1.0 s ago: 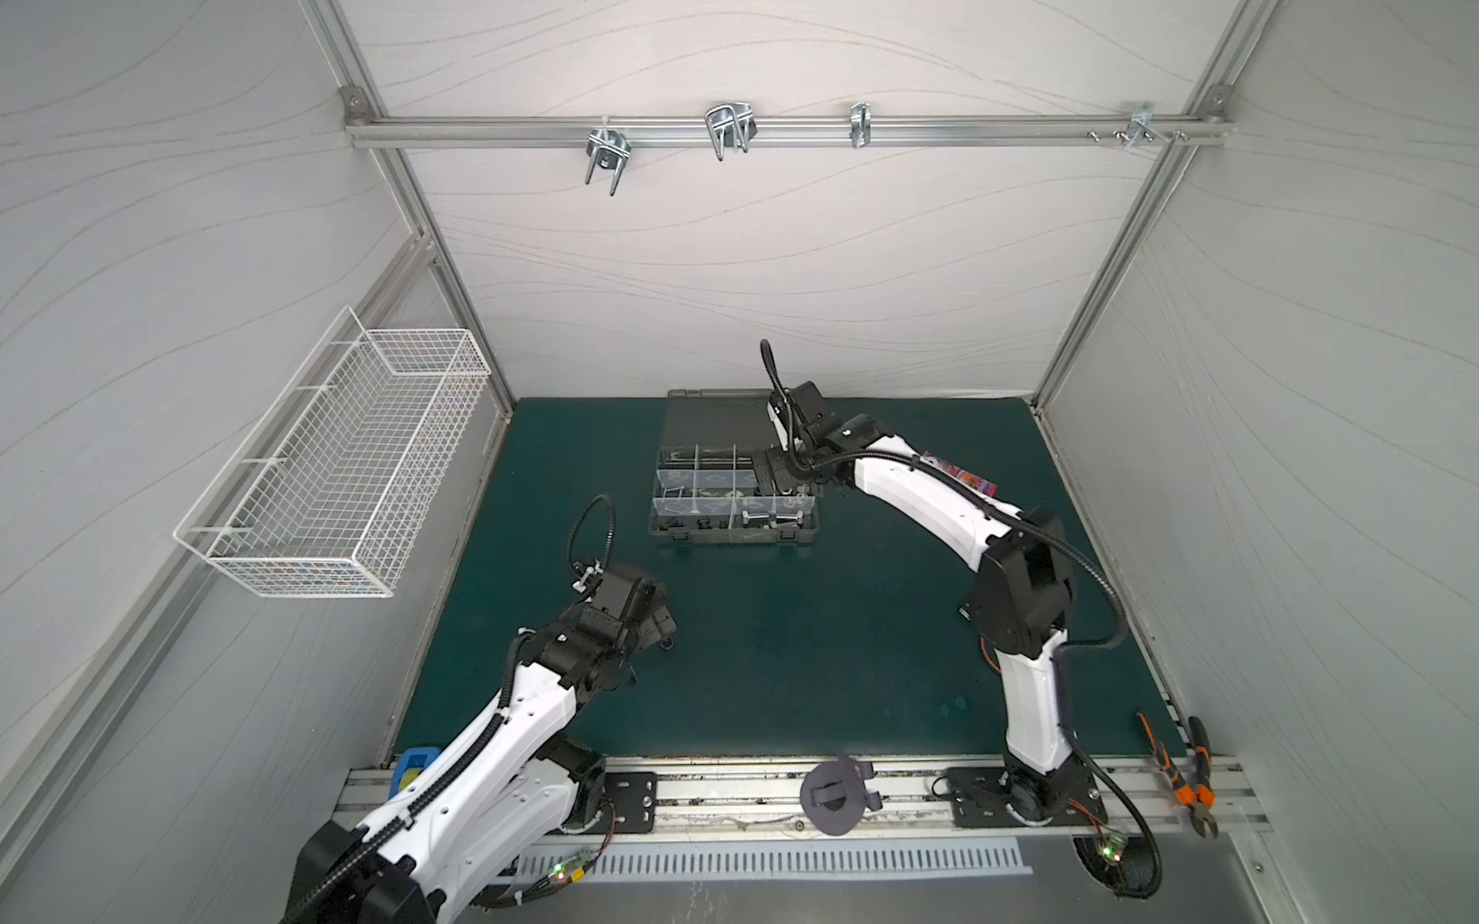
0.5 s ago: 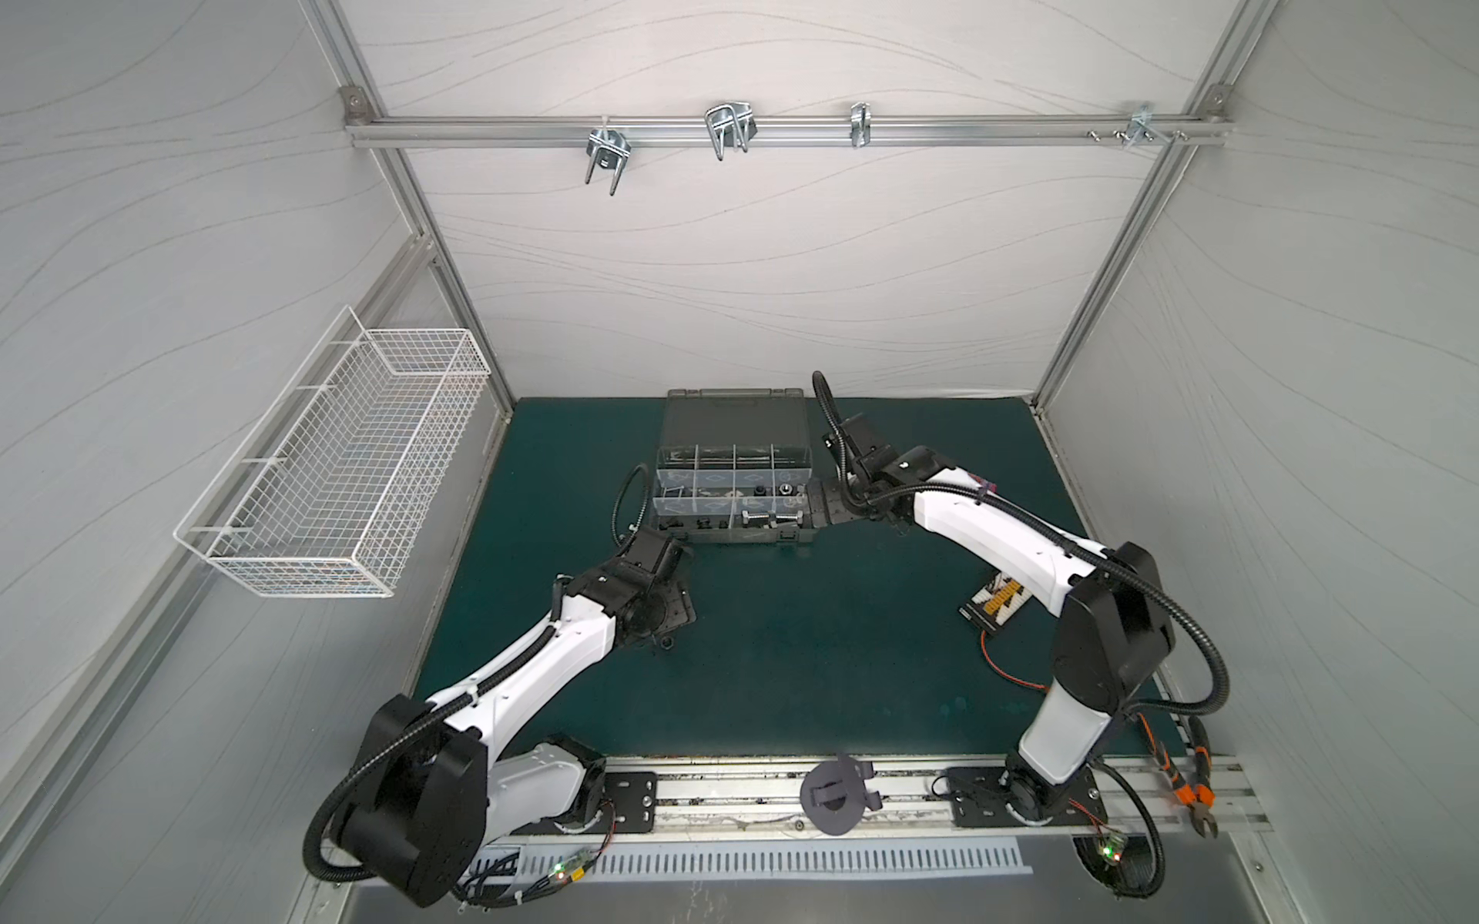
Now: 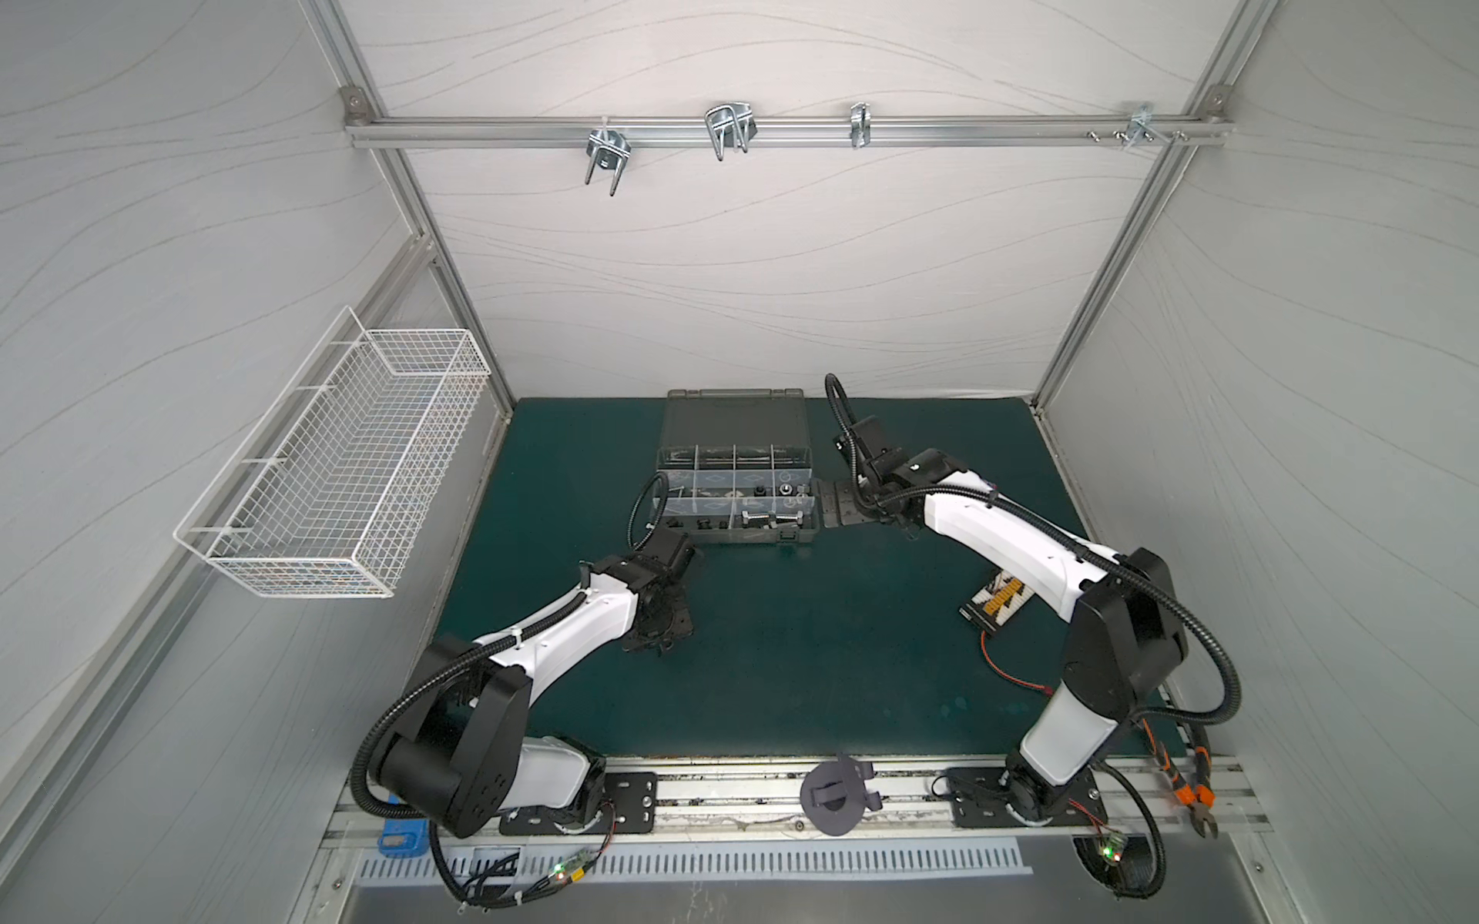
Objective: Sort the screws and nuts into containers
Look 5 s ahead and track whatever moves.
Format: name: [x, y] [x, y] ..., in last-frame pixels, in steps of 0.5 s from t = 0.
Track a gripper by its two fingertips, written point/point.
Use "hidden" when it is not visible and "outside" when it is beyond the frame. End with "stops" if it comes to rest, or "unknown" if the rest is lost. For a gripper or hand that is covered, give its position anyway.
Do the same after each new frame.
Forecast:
left gripper: [649, 647]/[679, 640] [643, 651]/[667, 649] [645, 651]/[661, 649] [648, 646]/[664, 643] [674, 601]/[688, 598] [700, 557]/[712, 553] [726, 515]/[738, 512] [741, 496]/[753, 494] [748, 492]/[760, 490] [747, 494]/[762, 492] [744, 475]/[771, 466]
right gripper: [825, 524]/[820, 485] [825, 524]/[821, 485] [827, 522]/[823, 482] [828, 520]/[824, 481] [834, 522]/[831, 481] [841, 524]/[838, 482] [847, 527]/[846, 485] stops

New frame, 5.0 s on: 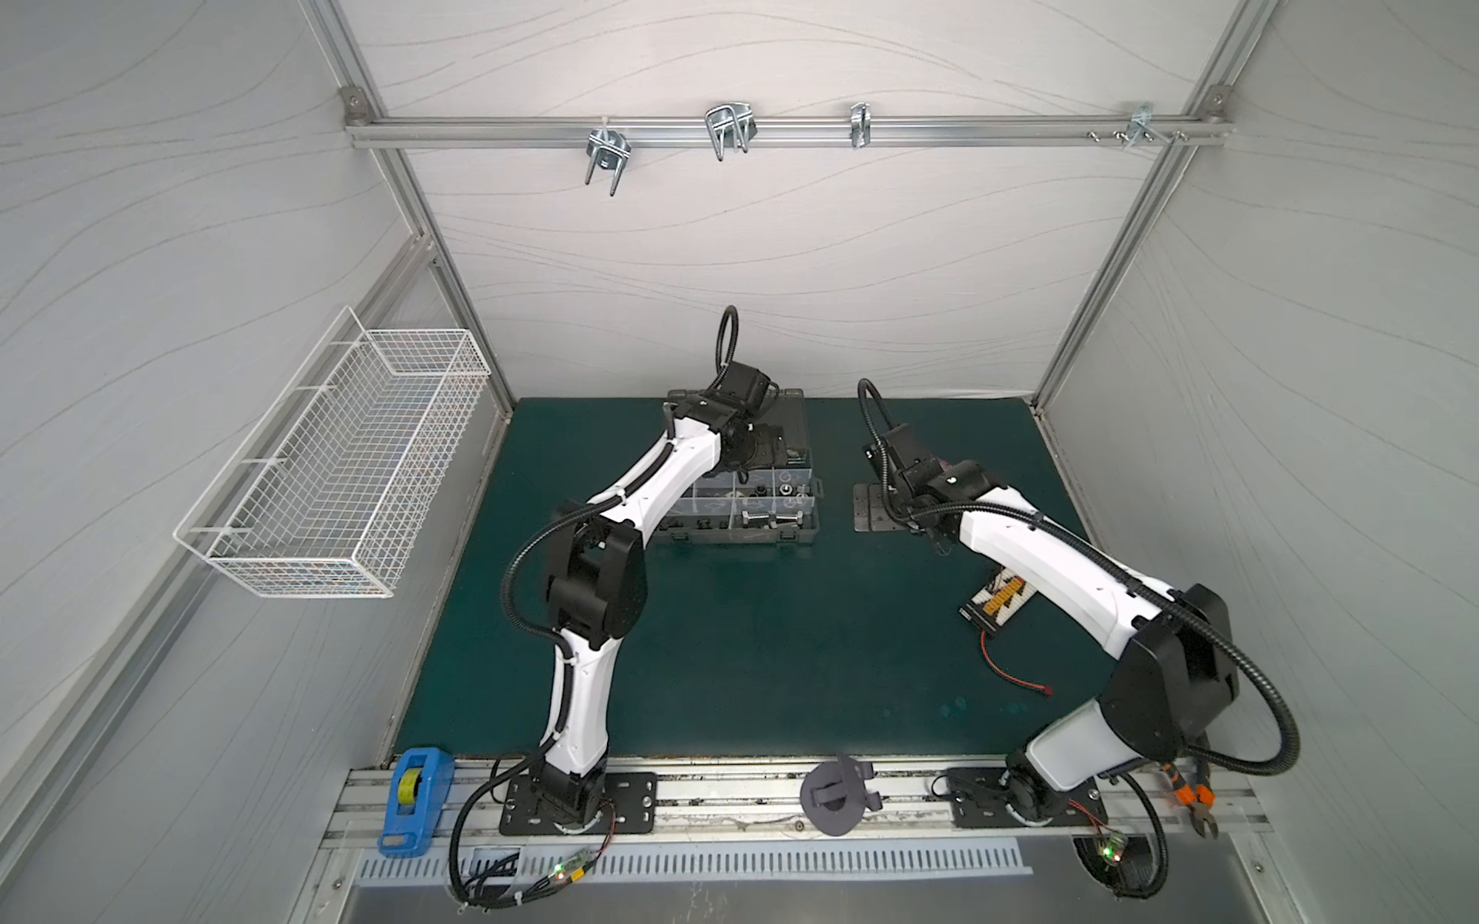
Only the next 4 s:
left gripper: [744, 474]/[772, 464] [717, 502]/[730, 477] [682, 534]/[685, 502] [644, 562]/[642, 534] [635, 575]/[631, 546] [638, 566]/[635, 539] stops
right gripper: [855, 529]/[855, 485] [890, 529]/[894, 488] [919, 535]/[926, 497] [936, 550]/[941, 515] [948, 561]/[947, 532] [956, 567]/[955, 541] [955, 567]/[956, 543] [937, 563]/[938, 536] [929, 556]/[928, 526]

